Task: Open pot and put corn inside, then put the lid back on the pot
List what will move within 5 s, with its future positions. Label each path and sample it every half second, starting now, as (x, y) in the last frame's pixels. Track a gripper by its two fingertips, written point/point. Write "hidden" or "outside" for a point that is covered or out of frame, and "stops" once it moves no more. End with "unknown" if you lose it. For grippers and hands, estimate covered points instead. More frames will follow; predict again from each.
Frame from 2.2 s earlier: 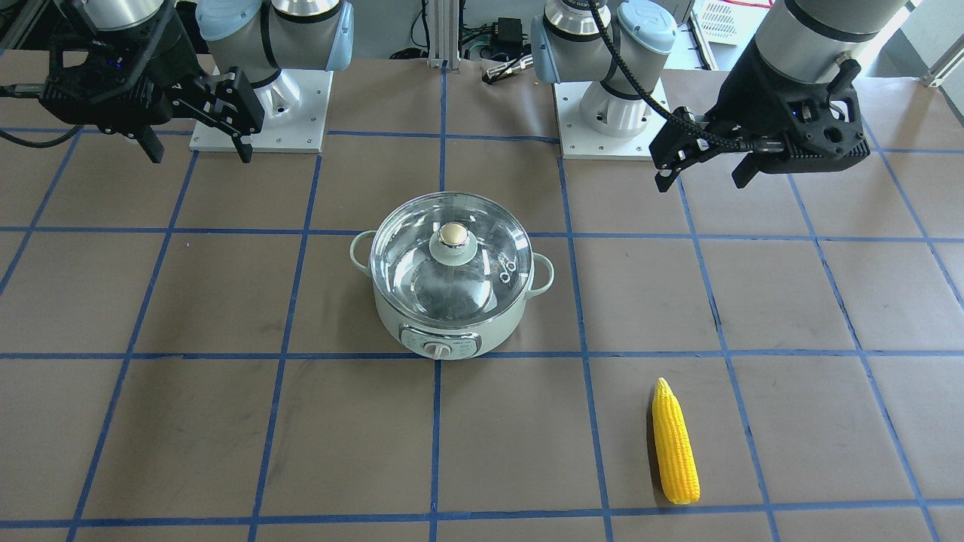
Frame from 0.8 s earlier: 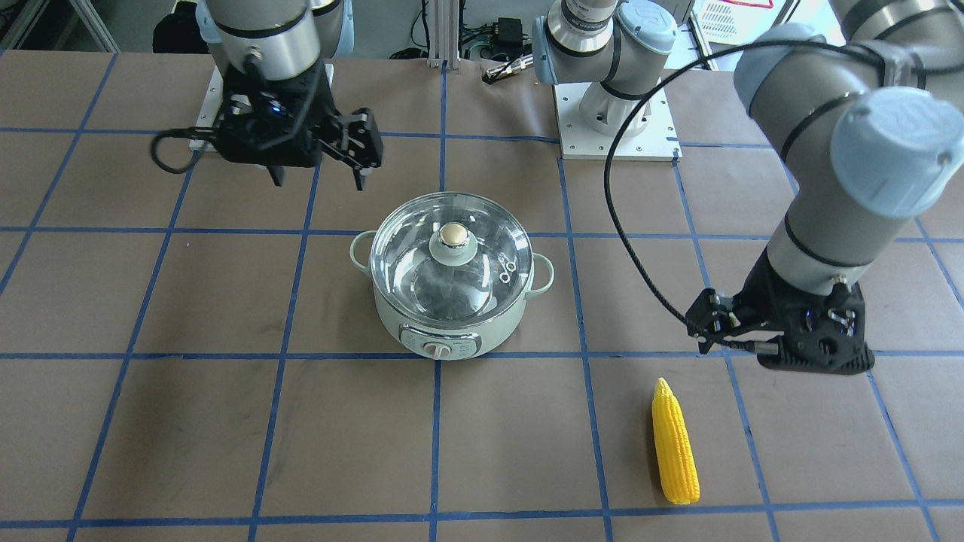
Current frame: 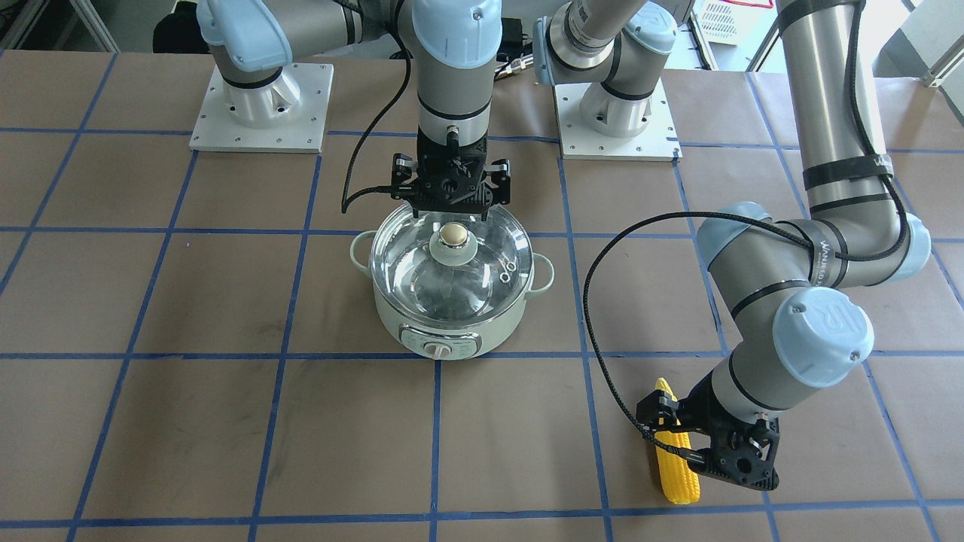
glass pot lid with knob: (450, 254) (450, 254) (450, 254) (448, 254) (427, 245) (405, 236) (310, 217) (244, 197) stops
yellow corn cob: (675, 443) (675, 443) (675, 443) (676, 440) (688, 418) (701, 396) (644, 351) (545, 295) (506, 281) (468, 268) (466, 274)
robot's left gripper: (709, 451)/(646, 435) (718, 458)/(659, 444) (712, 459)/(655, 446) (702, 458)/(651, 450) (700, 450)/(673, 449) (720, 416)/(692, 416) (649, 364)/(624, 365) (549, 299)/(523, 299) (497, 265)/(473, 263) (480, 260)/(458, 257) (465, 258)/(443, 255)
robot's right gripper: (480, 222)/(417, 218) (482, 245)/(422, 239) (480, 250)/(426, 244) (468, 252)/(436, 249) (467, 252)/(435, 249) (443, 229)/(408, 225) (312, 194)/(271, 190) (255, 174)/(213, 171) stops

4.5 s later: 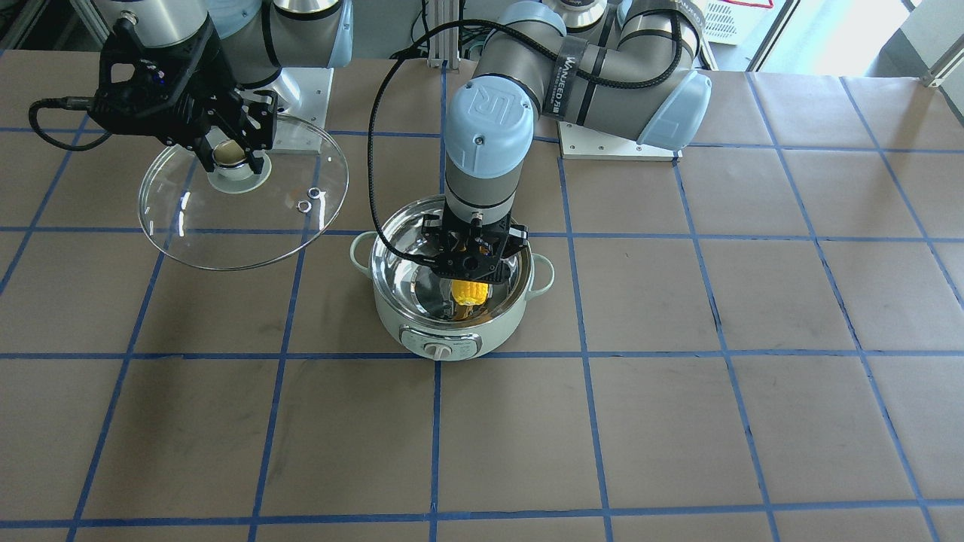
glass pot lid with knob: (243, 193) (243, 193) (243, 193) (259, 195) (279, 198) (353, 219) (434, 242) (455, 251) stops
robot's left gripper: (481, 260)/(459, 258) (465, 258)/(443, 255) (476, 259)/(434, 253) (500, 255)/(438, 248) (621, 254)/(548, 258) (697, 236)/(621, 243) (733, 222)/(656, 231) (700, 226)/(627, 230) (695, 226)/(622, 230) stops
robot's right gripper: (254, 171)/(213, 169) (254, 171)/(213, 168) (254, 171)/(212, 169) (255, 170)/(212, 168) (283, 175)/(242, 174) (416, 220)/(378, 218) (471, 239)/(436, 236) (475, 248)/(442, 246) stops

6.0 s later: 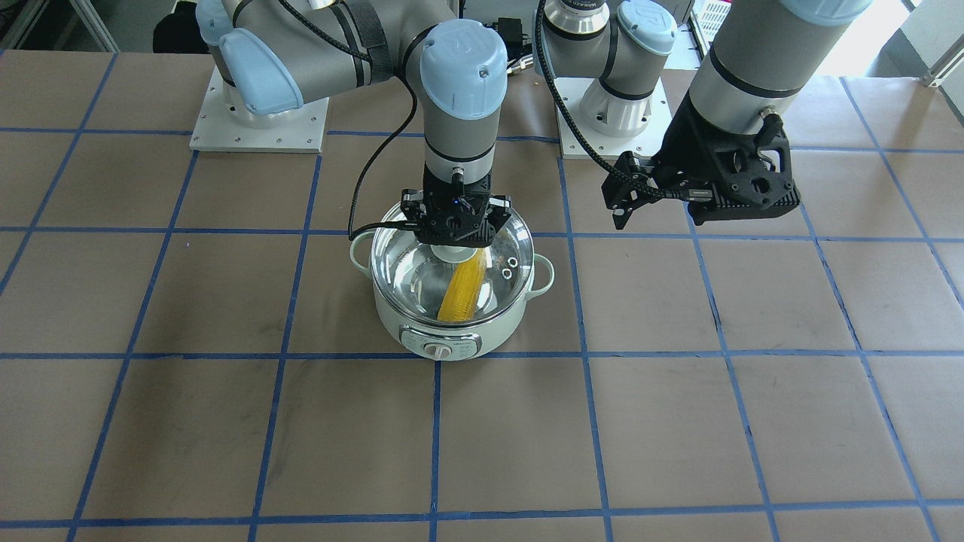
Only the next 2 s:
robot's right gripper: (469, 248)/(437, 245) (468, 249)/(433, 246) (475, 238)/(413, 233) (374, 185)/(300, 180) (275, 139)/(195, 134)

